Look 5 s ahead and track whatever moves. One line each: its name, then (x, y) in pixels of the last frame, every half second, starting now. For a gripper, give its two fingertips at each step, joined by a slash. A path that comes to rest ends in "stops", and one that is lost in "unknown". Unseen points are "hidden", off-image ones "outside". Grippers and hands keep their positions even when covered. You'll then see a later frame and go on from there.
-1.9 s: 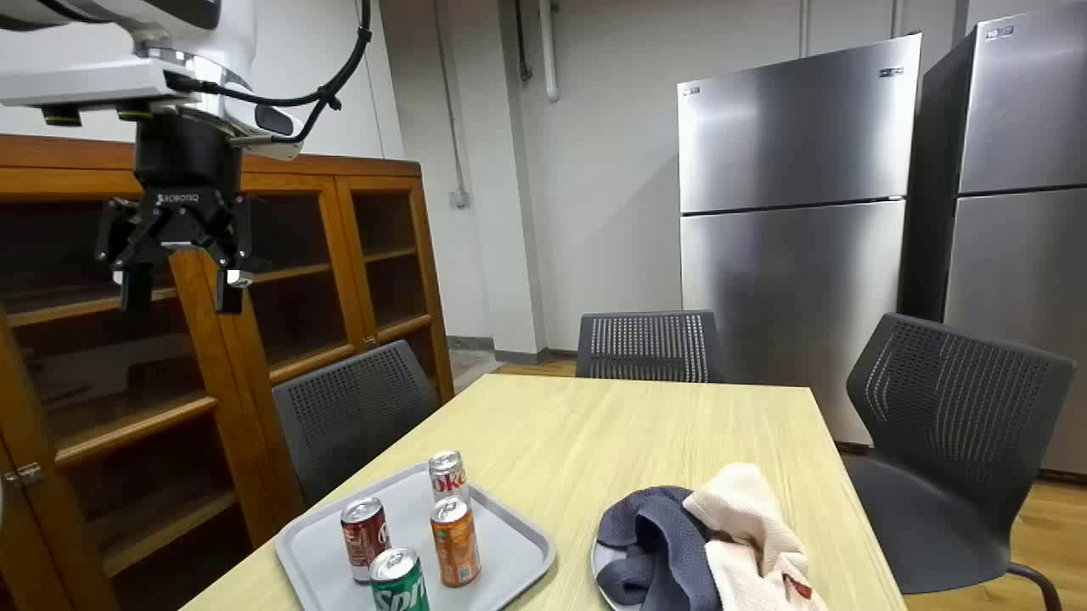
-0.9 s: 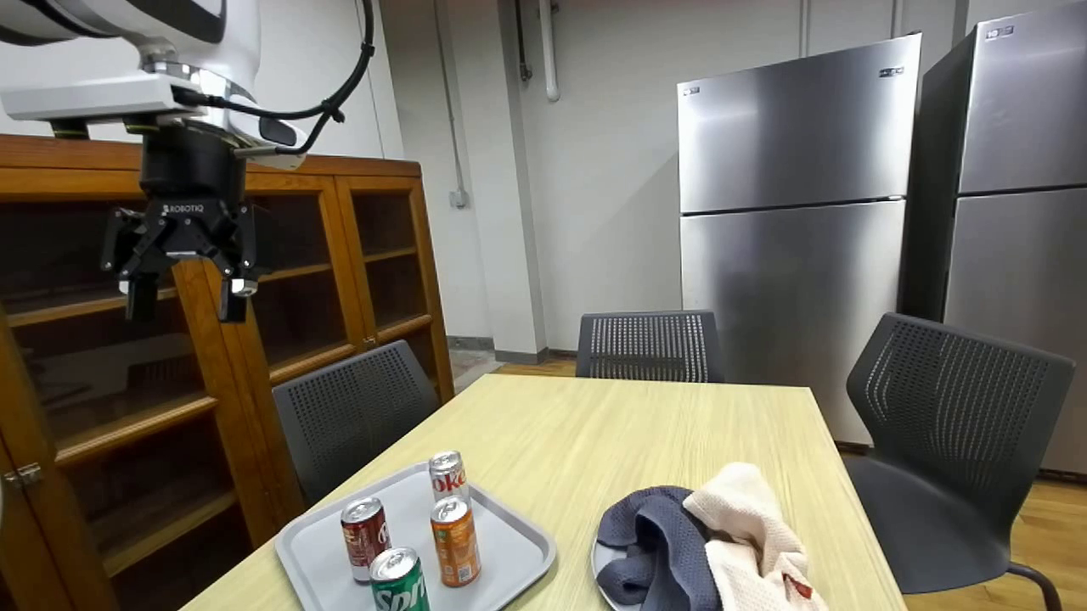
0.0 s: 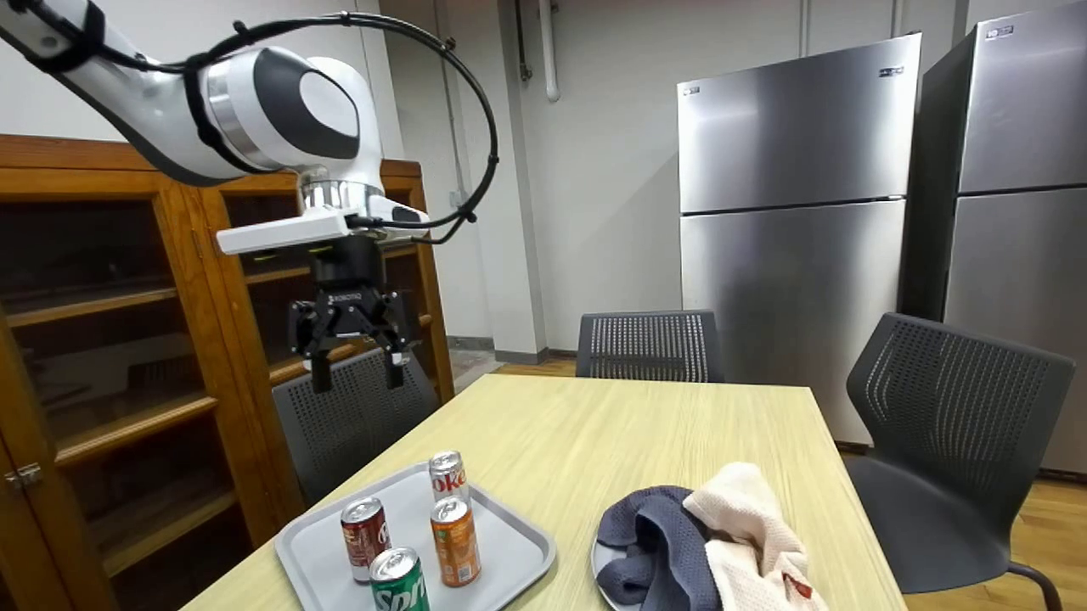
gripper: (395, 386)/(325, 391) (476, 417)/(410, 420) (525, 436)/(459, 437) (532, 433)/(466, 434) (551, 438)/(490, 439) (596, 475)/(546, 466) (638, 494)/(590, 483) (669, 512)/(621, 500) (689, 526)/(642, 512) (692, 537)/(646, 522) (681, 546)/(659, 539)

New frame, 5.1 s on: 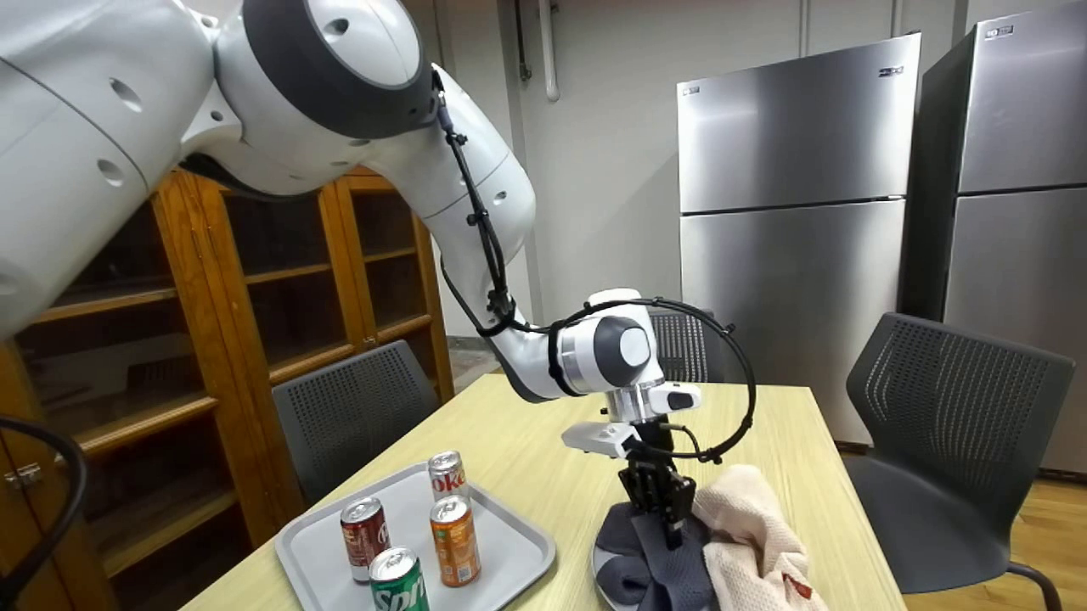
dark blue cloth: (656, 558) (655, 558) (653, 548) (642, 510) (612, 473) (579, 459) (558, 452) (556, 467) (560, 480) (567, 492) (567, 492)
gripper: (677, 548)/(663, 543) (671, 549)/(667, 547) (660, 525)/(655, 524) (642, 465)/(637, 464) (611, 435)/(606, 435) (573, 422)/(568, 421) (557, 418)/(552, 418) (556, 436)/(552, 435) (564, 452)/(560, 451) (578, 452)/(558, 450) (602, 435)/(559, 431)

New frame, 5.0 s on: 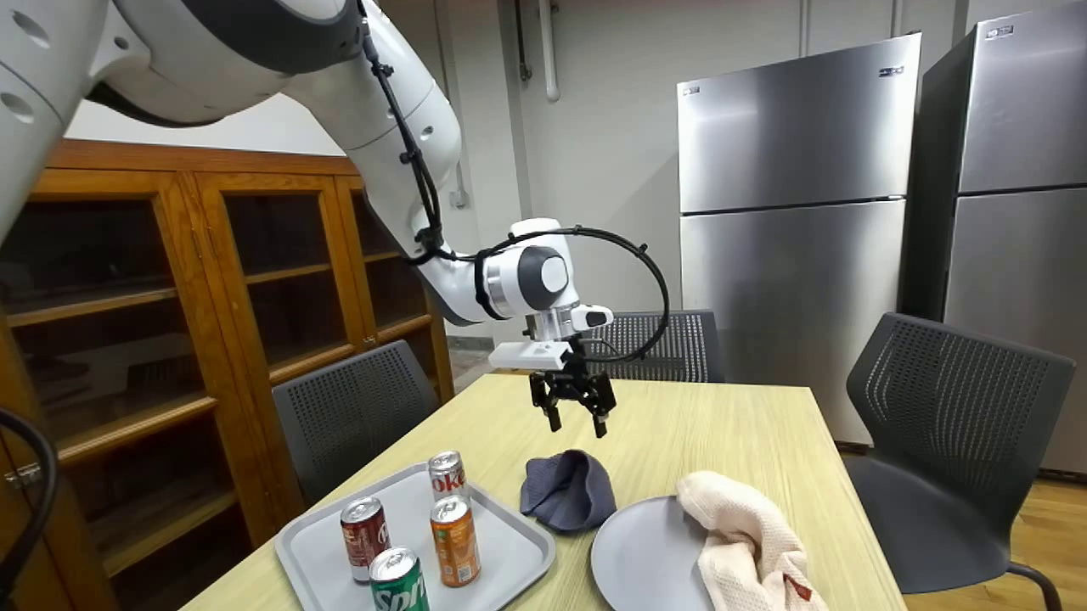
gripper: (602, 435)/(559, 431) (636, 421)/(588, 418) (679, 431)/(626, 428) (711, 451)/(646, 452) (712, 454)/(646, 455) (725, 440)/(661, 447) (775, 455)/(707, 469) (773, 485)/(711, 501) (772, 516)/(712, 531) (769, 519)/(721, 532) (753, 528)/(739, 532)

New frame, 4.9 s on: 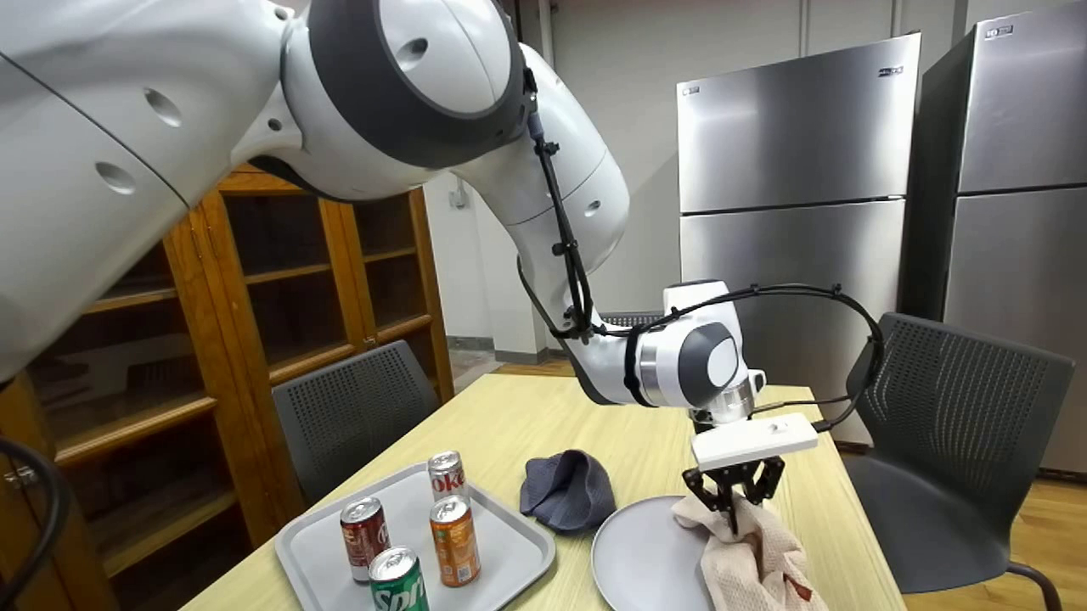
cream cloth: (752, 558) (762, 548) (776, 523) (748, 480) (711, 440) (667, 401) (636, 407) (609, 423) (583, 440) (583, 445) (583, 450)
gripper: (755, 527)/(737, 532) (755, 504)/(751, 505) (762, 439)/(758, 440) (757, 392)/(753, 394) (722, 370)/(718, 371) (675, 342)/(671, 343) (627, 343)/(624, 344) (590, 367)/(587, 367) (574, 403)/(571, 403) (568, 438)/(565, 438) (570, 442)/(567, 442)

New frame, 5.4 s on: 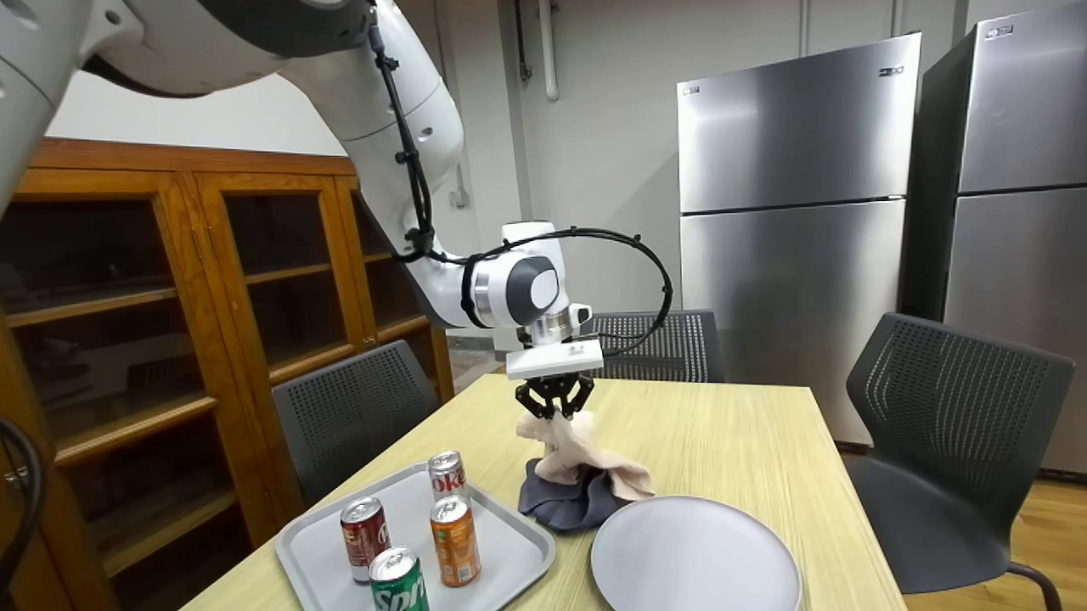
gripper: (567, 433)/(560, 434) (593, 416)/(558, 423) (614, 384)/(564, 395) (619, 375)/(565, 382) (611, 382)/(554, 388) (620, 383)/(564, 390) (601, 405)/(545, 410) (558, 420)/(502, 422) (519, 439)/(462, 443) (498, 463)/(438, 470) (488, 489)/(426, 497)

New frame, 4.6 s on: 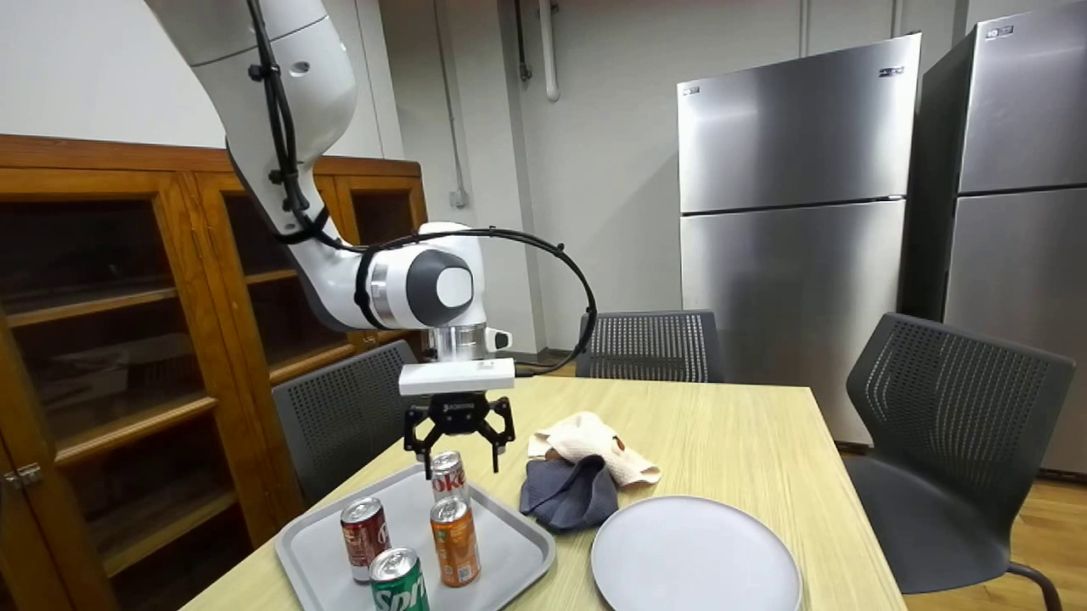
gripper: (494, 468)/(434, 476) (490, 492)/(427, 501) (494, 504)/(432, 513) (487, 502)/(425, 513) (484, 500)/(422, 511) (486, 493)/(424, 503) (484, 497)/(422, 507) (480, 509)/(417, 519) (481, 514)/(418, 525) (483, 516)/(421, 529) (483, 523)/(421, 537)

